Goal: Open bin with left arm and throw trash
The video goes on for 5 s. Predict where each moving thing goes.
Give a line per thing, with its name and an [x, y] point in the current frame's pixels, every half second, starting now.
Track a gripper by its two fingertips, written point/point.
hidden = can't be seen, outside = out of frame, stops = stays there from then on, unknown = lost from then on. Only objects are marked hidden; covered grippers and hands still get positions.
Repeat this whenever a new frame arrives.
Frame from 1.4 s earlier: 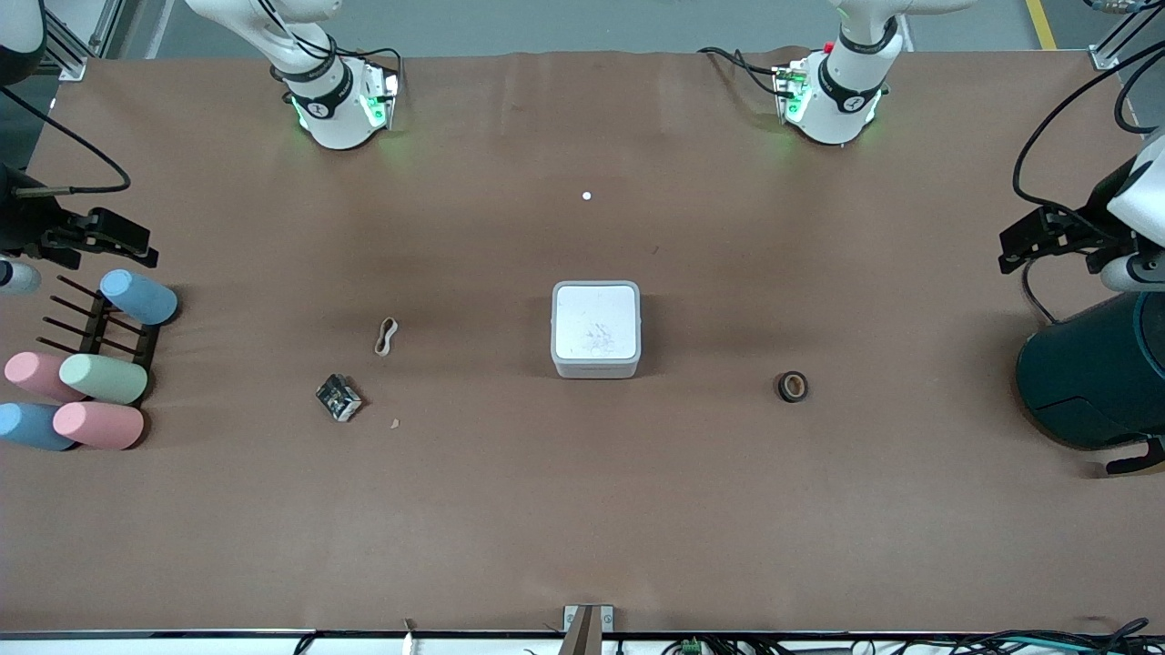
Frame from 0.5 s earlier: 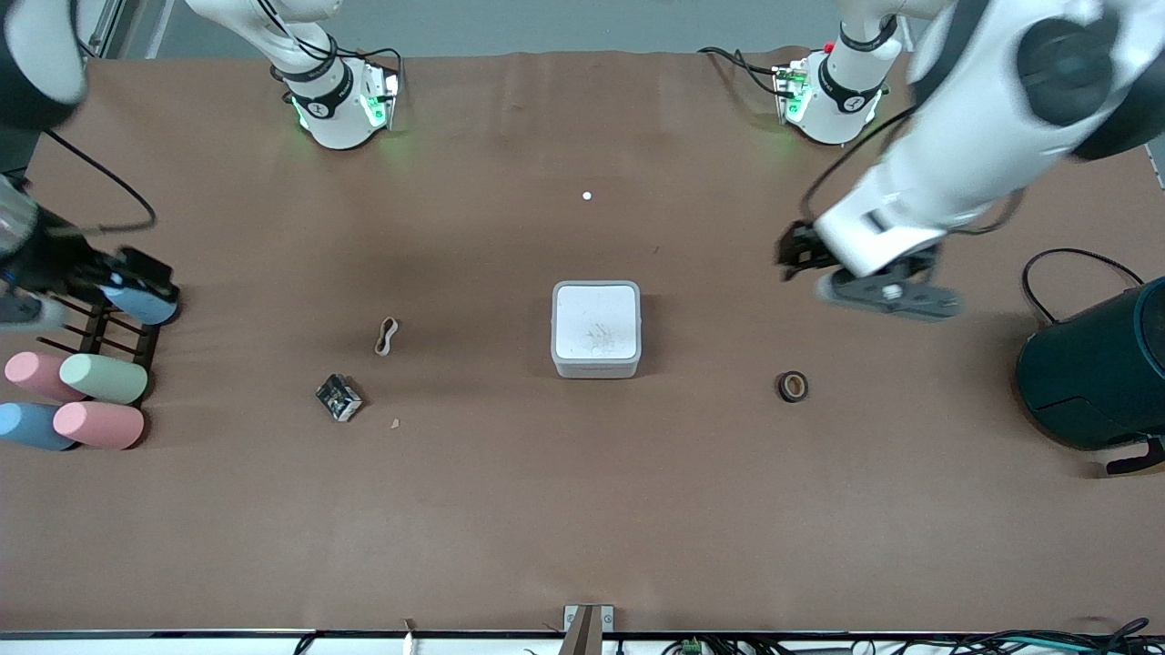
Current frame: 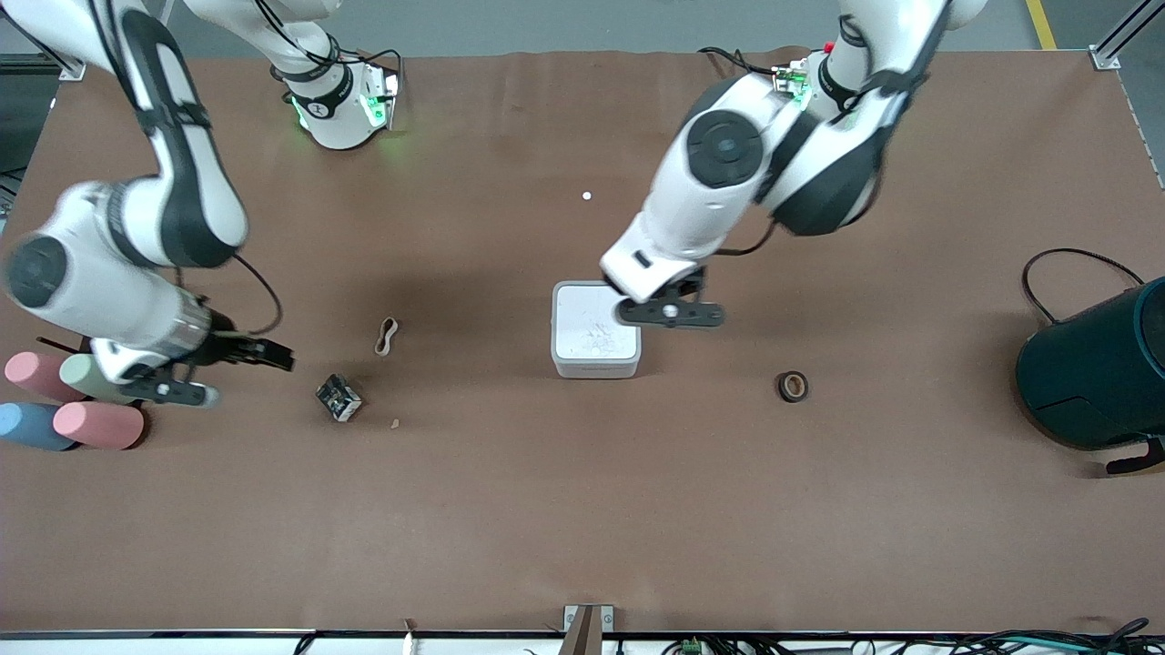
small black packet: [339, 397] [339, 397] [339, 397] [341, 397] [345, 405] [409, 396] [538, 342] [556, 336] [575, 330] stops
robot's left gripper: [630, 301]/[642, 302] [601, 341]/[602, 341] [592, 344]/[593, 344] [668, 347]/[668, 347] [782, 401]/[809, 403] [756, 387]/[805, 394] [772, 387]/[819, 394] [777, 390]/[803, 394] [770, 392]/[793, 395] [722, 358]/[747, 359] [651, 330]/[675, 331]
robot's right gripper: [240, 359]/[290, 366] [305, 366]/[341, 389] [320, 376]/[353, 401] [325, 383]/[356, 406] [344, 398]/[355, 406] [400, 405]/[413, 412] [542, 347]/[558, 350] [572, 327]/[588, 328] [570, 318]/[604, 318] [530, 312]/[584, 315] [383, 347]/[433, 365]

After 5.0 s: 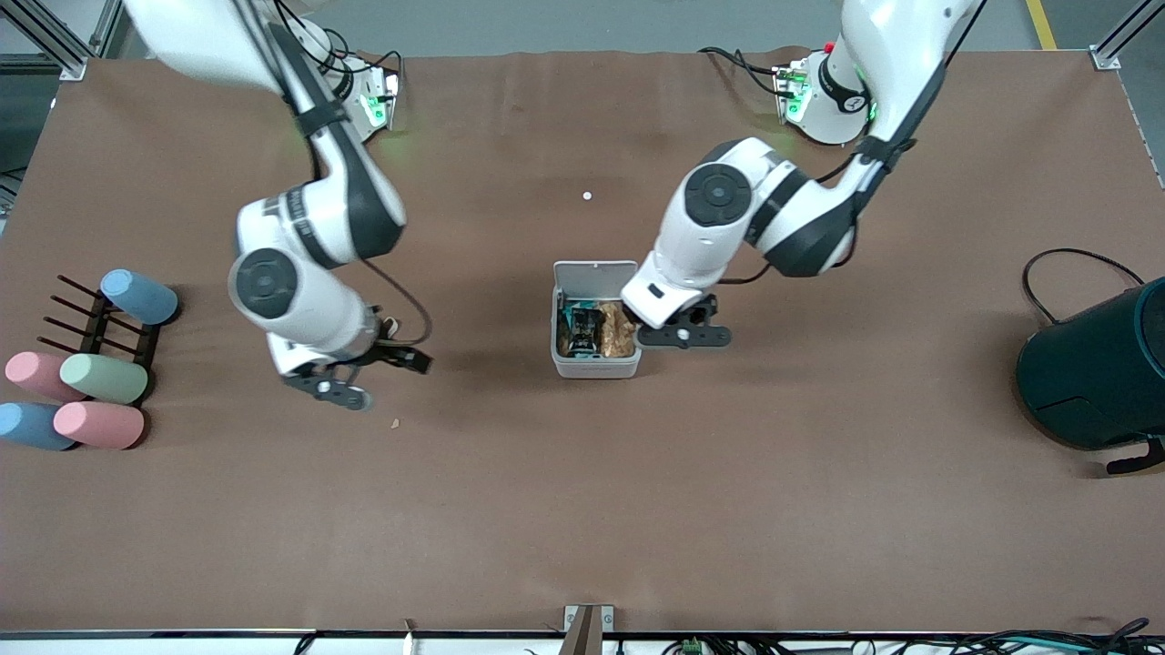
beige rubber band: [386, 337] [386, 337] [386, 337] [386, 337] [460, 345] [539, 352] [596, 340] [606, 342] stops
robot's left gripper: [646, 329]/[670, 329] [627, 328]/[649, 328] [616, 327]/[639, 327] [612, 328]/[644, 328] [614, 335]/[667, 333] [734, 346]/[796, 337] [854, 306]/[925, 303] [969, 242]/[1050, 243] stops
robot's right gripper: [374, 349]/[422, 366] [355, 336]/[398, 349] [368, 329]/[398, 337] [384, 339]/[391, 341] [417, 367]/[423, 369] [547, 346]/[554, 349] [594, 332]/[600, 334] [579, 327]/[612, 339] [536, 327]/[584, 348] [268, 264]/[324, 287] [47, 191]/[121, 189]

